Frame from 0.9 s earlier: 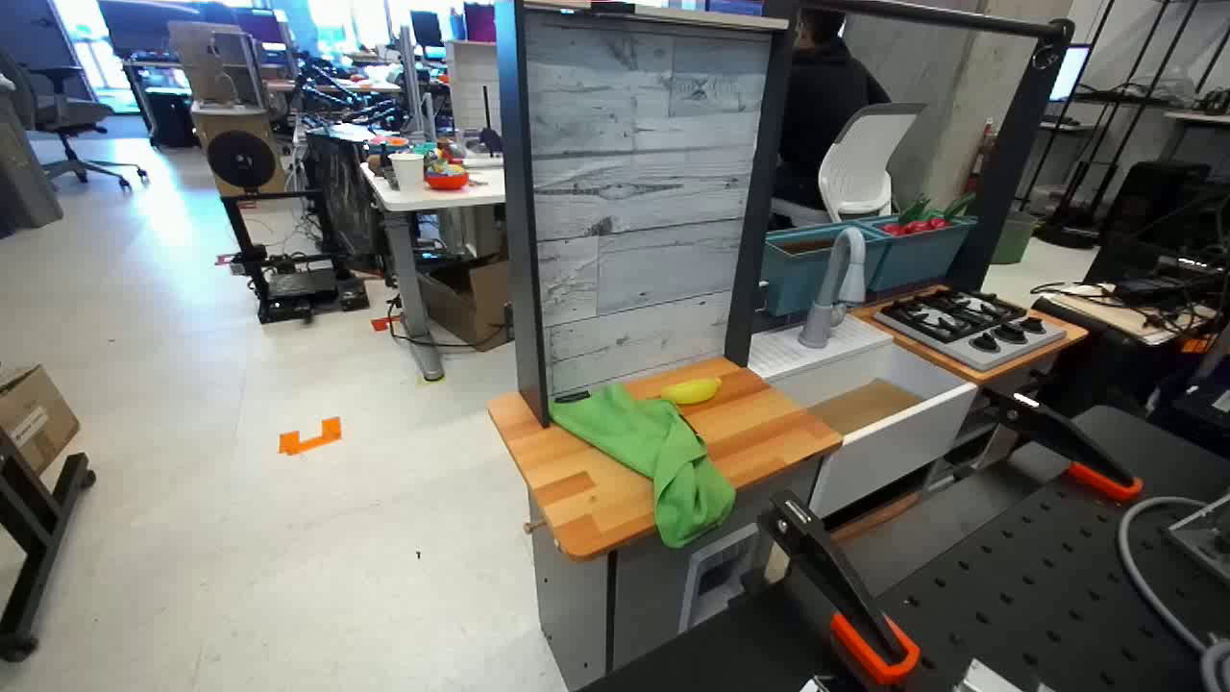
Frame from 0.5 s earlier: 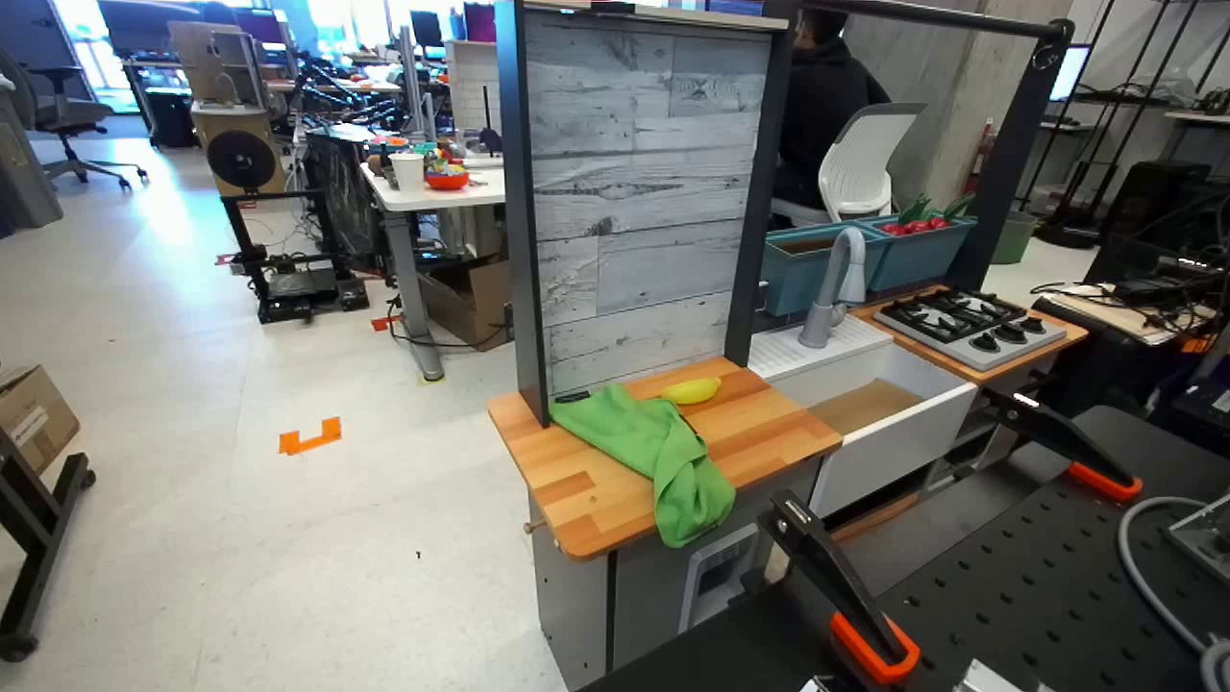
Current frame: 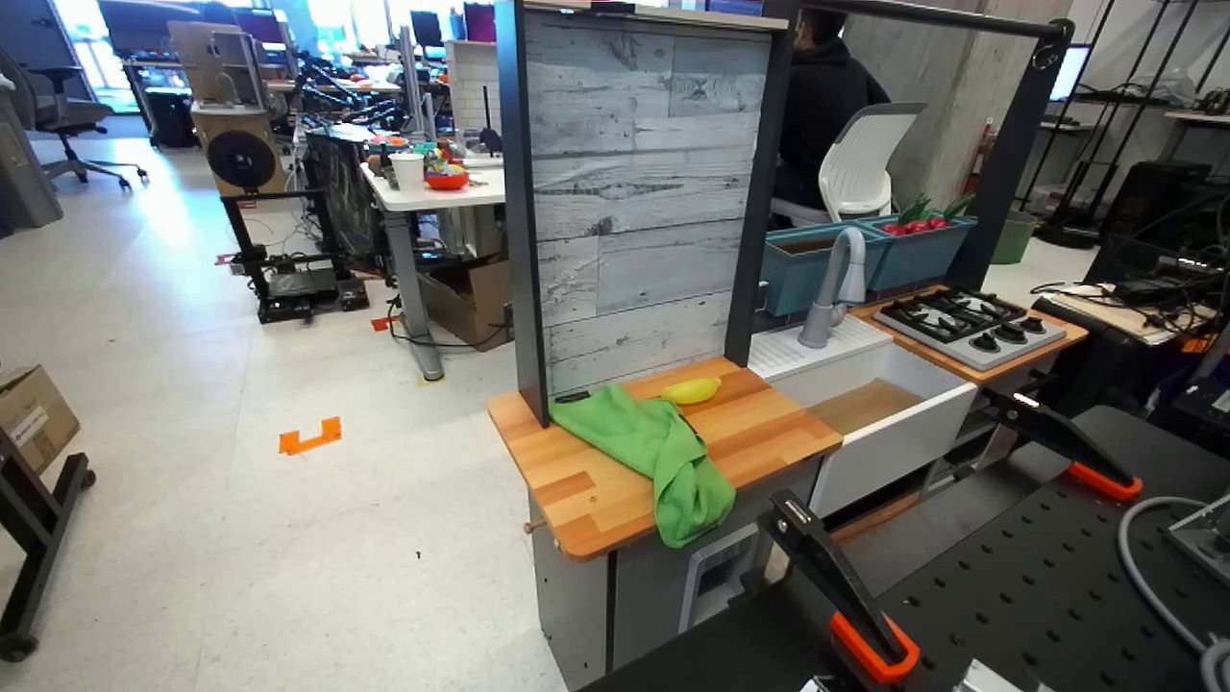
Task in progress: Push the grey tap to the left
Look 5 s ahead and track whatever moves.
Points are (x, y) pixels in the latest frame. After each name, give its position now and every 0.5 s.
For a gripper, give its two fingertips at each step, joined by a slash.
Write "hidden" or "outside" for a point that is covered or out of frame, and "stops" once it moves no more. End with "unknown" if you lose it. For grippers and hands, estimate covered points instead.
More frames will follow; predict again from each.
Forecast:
gripper: outside outside outside outside (986, 97)/(897, 94) (959, 146)/(882, 147) (951, 199)/(883, 201) (921, 238)/(858, 237) (896, 254)/(836, 252) (867, 265)/(839, 264) (859, 266)/(844, 265)

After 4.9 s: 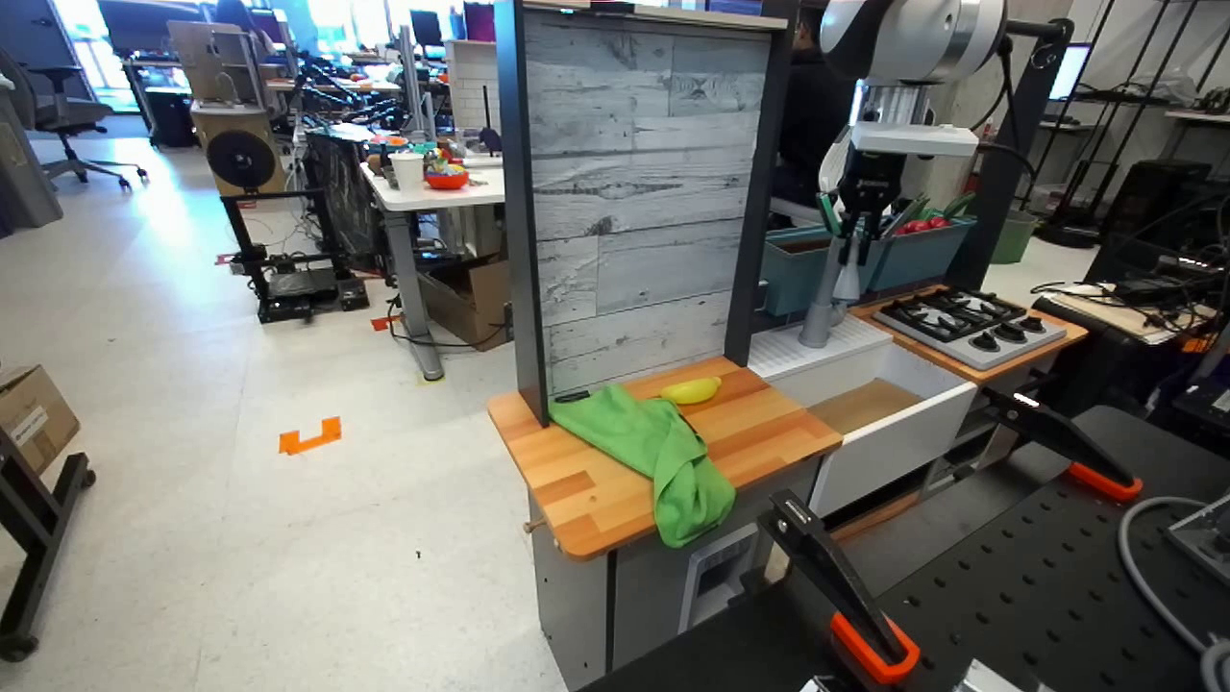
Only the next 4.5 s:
gripper: (860, 265)/(845, 265) (853, 266)/(838, 265) (842, 265)/(827, 263) (834, 264)/(819, 261) (823, 261)/(809, 258) (813, 259)/(781, 249) (812, 259)/(759, 240) (814, 259)/(761, 239) (830, 247)/(776, 224) (880, 230)/(821, 208)

